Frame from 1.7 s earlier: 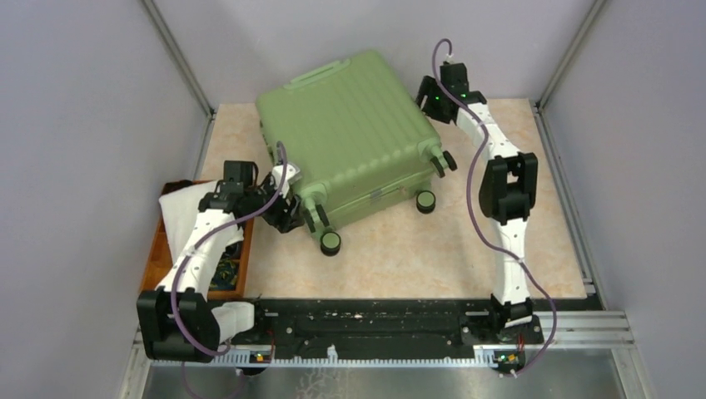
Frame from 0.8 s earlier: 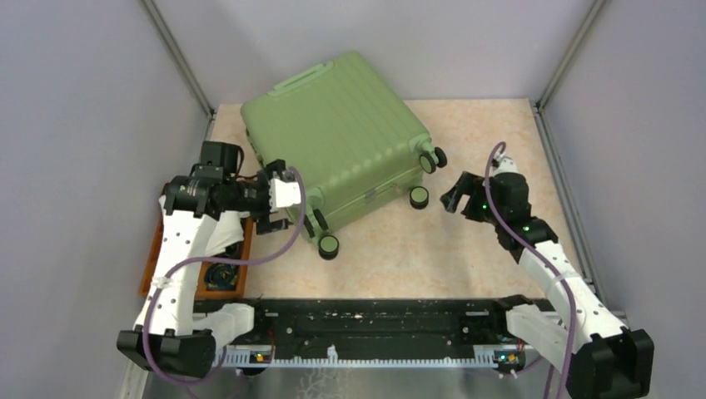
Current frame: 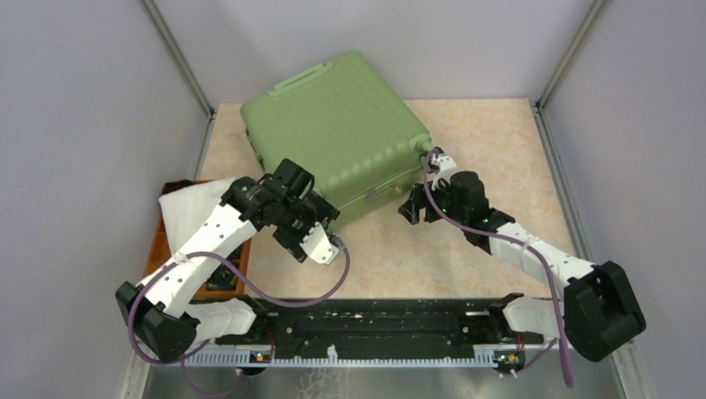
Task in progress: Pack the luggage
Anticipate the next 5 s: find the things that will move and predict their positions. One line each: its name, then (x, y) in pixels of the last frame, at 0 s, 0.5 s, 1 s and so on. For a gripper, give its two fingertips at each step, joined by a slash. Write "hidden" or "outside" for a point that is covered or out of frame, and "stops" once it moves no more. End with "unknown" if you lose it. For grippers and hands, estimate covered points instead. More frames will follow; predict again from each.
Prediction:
robot's left gripper: (323, 211)/(302, 238) (323, 205)/(311, 219) stops
robot's right gripper: (399, 209)/(419, 202) (392, 196)/(407, 190) (390, 190)/(404, 184) (387, 196)/(402, 189) (392, 186)/(406, 180) (386, 179)/(400, 172) (387, 189)/(401, 180) (382, 184)/(394, 176) (387, 183)/(397, 176) (390, 181)/(394, 178) (391, 182)/(392, 181)

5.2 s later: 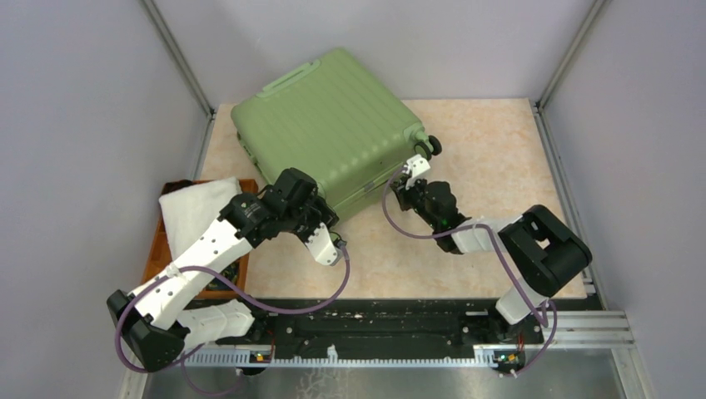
robot's right gripper: (391, 184)/(392, 183) (387, 187)/(387, 187) (371, 199)/(371, 199) (346, 219)/(347, 219) (331, 225)/(332, 224) (360, 226)/(370, 218) (338, 230)/(345, 221) (332, 223)/(337, 218) (332, 224)/(336, 220) (345, 238)/(352, 232) (335, 224)/(342, 218)

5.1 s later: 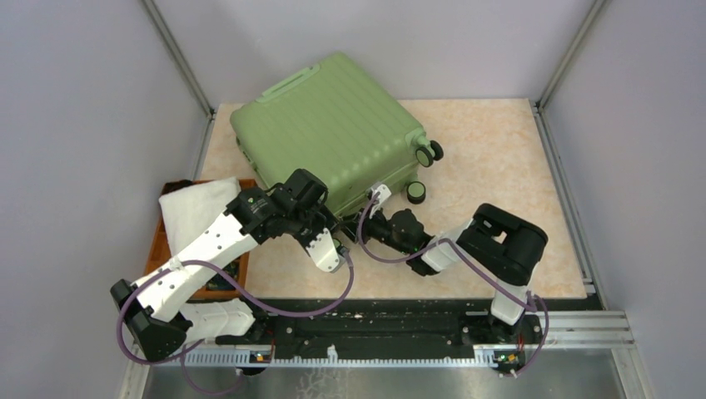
green hard-shell suitcase: (328, 143) (328, 143) (328, 143) (336, 143) (350, 142) (355, 141) (356, 140) (358, 141) (360, 143) (338, 149) (333, 151)
robot's left gripper: (324, 209)/(312, 222) (324, 209)/(311, 223) (324, 209)/(312, 223) (343, 208)/(330, 222) (416, 163)/(404, 197) (225, 90)/(255, 114) (231, 137)/(258, 146) (263, 157)/(282, 174) (246, 128)/(270, 144) (254, 142)/(275, 158) (298, 194)/(298, 229)
robot's right gripper: (336, 223)/(340, 219) (331, 228)/(331, 228) (314, 238)/(315, 237) (383, 197)/(391, 196) (423, 178)/(432, 181) (435, 162)/(444, 166) (429, 148)/(437, 152) (424, 127)/(430, 129) (427, 151)/(433, 153) (404, 182)/(411, 183) (414, 221)/(426, 222)

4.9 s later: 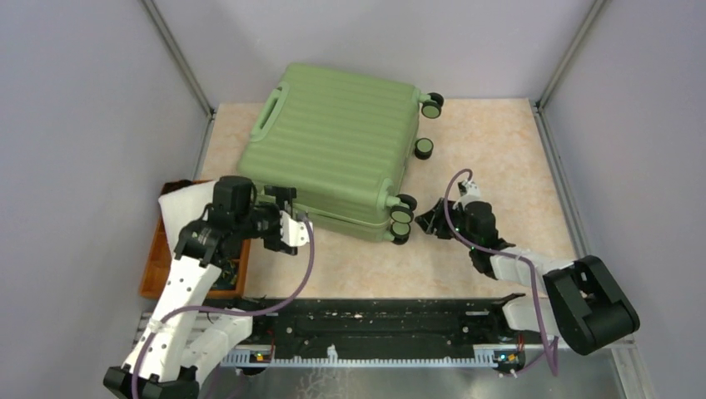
green hard-shell suitcase: (333, 151) (333, 151) (333, 151) (333, 151) (333, 151) (333, 151) (333, 151) (341, 159) stops
robot's left gripper: (295, 195)/(297, 230) (325, 180)/(320, 214) (366, 192)/(352, 224) (361, 191)/(351, 225) (272, 133)/(291, 165) (203, 150)/(231, 167) (212, 156)/(236, 168) (226, 154)/(247, 164) (233, 135)/(255, 147) (262, 122)/(280, 130) (260, 116)/(274, 119)
robot's right gripper: (416, 218)/(428, 219) (400, 224)/(409, 218) (390, 230)/(396, 222) (389, 220)/(390, 219) (390, 224)/(390, 224) (395, 226)/(396, 226) (391, 228)/(392, 228) (385, 246)/(385, 246) (398, 247)/(407, 244) (394, 256)/(404, 251) (393, 254)/(403, 249)

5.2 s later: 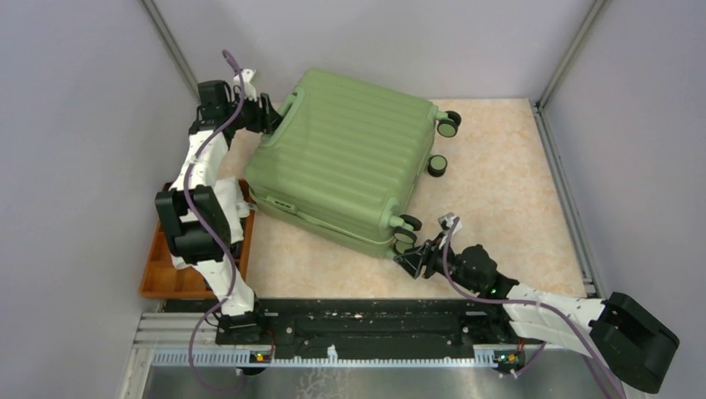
green hard-shell suitcase: (342, 162) (343, 161) (344, 160) (345, 160) (345, 162) (345, 162) (345, 162) (345, 162) (344, 161) (335, 149) (332, 139)
robot's left gripper: (273, 117)/(285, 120) (280, 115)/(286, 117) (283, 108)/(290, 110) (283, 108)/(290, 110) (283, 113)/(289, 114) (281, 113)/(287, 114) (280, 113)/(286, 114) (280, 113)/(286, 113) (280, 113)/(286, 113) (264, 111)/(270, 111) (264, 101)/(271, 101)
robot's right gripper: (395, 255)/(404, 250) (395, 249)/(405, 242) (392, 247)/(405, 236) (387, 244)/(396, 234) (390, 241)/(395, 237) (389, 242)/(394, 239) (416, 237)/(427, 236) (411, 273)/(412, 273) (400, 262)/(401, 262) (402, 230)/(402, 230) (414, 205)/(422, 205)

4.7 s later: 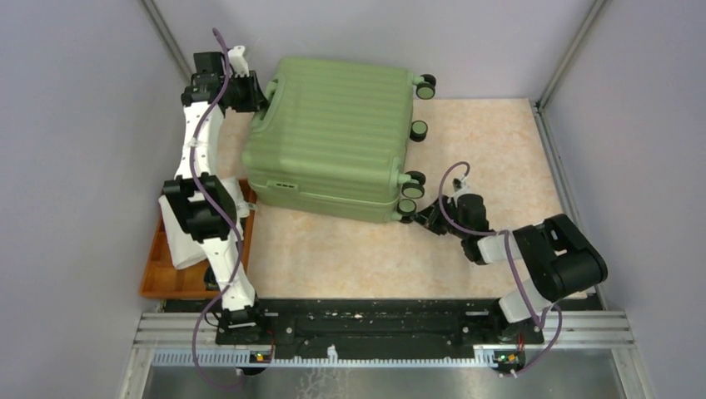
robot's left gripper: (263, 105)/(269, 105) (264, 101)/(271, 101) (264, 101)/(271, 100) (264, 101)/(271, 100) (264, 101)/(271, 101) (264, 101)/(271, 101) (268, 101)/(275, 101) (272, 99)/(279, 98) stops
robot's right gripper: (411, 215)/(412, 215) (410, 205)/(420, 199) (399, 209)/(405, 201) (390, 203)/(396, 194) (393, 202)/(394, 201) (395, 206)/(395, 206) (393, 214)/(393, 214) (385, 227)/(385, 227) (386, 233)/(387, 232) (369, 242)/(369, 242) (376, 237)/(384, 232)

